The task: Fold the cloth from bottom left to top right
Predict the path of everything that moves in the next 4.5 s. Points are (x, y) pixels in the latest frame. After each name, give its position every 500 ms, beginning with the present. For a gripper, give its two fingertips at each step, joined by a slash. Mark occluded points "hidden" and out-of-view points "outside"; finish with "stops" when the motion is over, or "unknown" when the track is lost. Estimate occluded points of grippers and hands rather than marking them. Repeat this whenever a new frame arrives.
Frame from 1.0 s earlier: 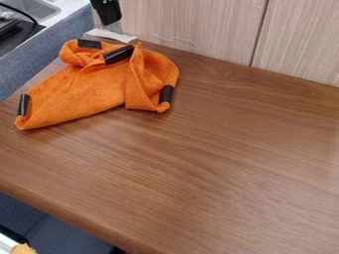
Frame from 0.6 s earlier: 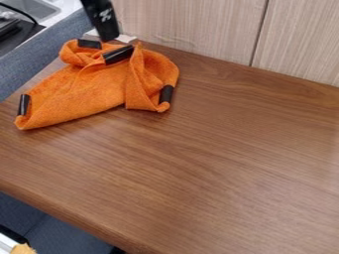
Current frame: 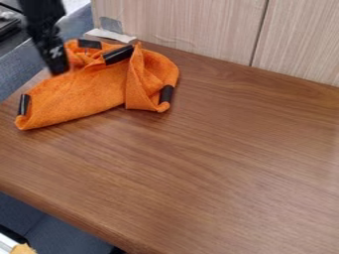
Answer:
orange cloth with black tape: (103, 84) (103, 84) (103, 84) (104, 83) (105, 82) (117, 75) (131, 66) (132, 69) stops
black robot gripper: (60, 73)/(46, 59) (28, 108)/(13, 95) (20, 123)/(4, 109) (20, 117)/(13, 113) (23, 110)/(17, 107) (53, 75)/(47, 72) (118, 58)/(111, 55) (143, 79)/(136, 76) (149, 84)/(139, 79) (153, 84)/(138, 71)

